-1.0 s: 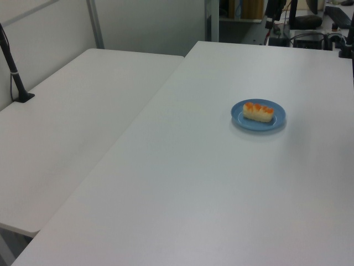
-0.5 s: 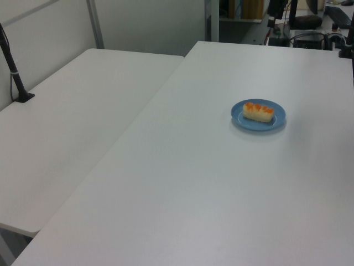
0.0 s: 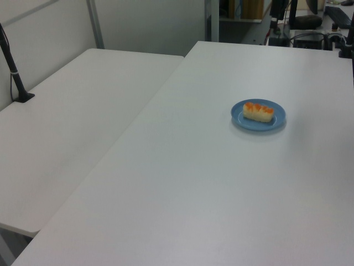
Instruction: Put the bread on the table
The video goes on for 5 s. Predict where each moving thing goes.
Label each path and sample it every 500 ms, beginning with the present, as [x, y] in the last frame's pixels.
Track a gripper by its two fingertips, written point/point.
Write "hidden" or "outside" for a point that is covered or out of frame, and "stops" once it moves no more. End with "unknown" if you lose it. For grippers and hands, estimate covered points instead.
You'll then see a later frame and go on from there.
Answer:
bread loaf: [258, 112] [258, 112] [258, 112] [258, 112] [256, 109] [244, 98] [222, 119] [212, 136] [210, 139] stops
gripper: [280, 21]/[274, 29] [286, 33]/[282, 43] [270, 64]/[265, 75] [264, 95]/[258, 108] [262, 107]/[256, 119] [246, 89]/[242, 96] [224, 111]/[221, 119] [211, 136]/[206, 146] [211, 120]/[202, 133] [246, 58]/[233, 68] [280, 23]/[266, 31]

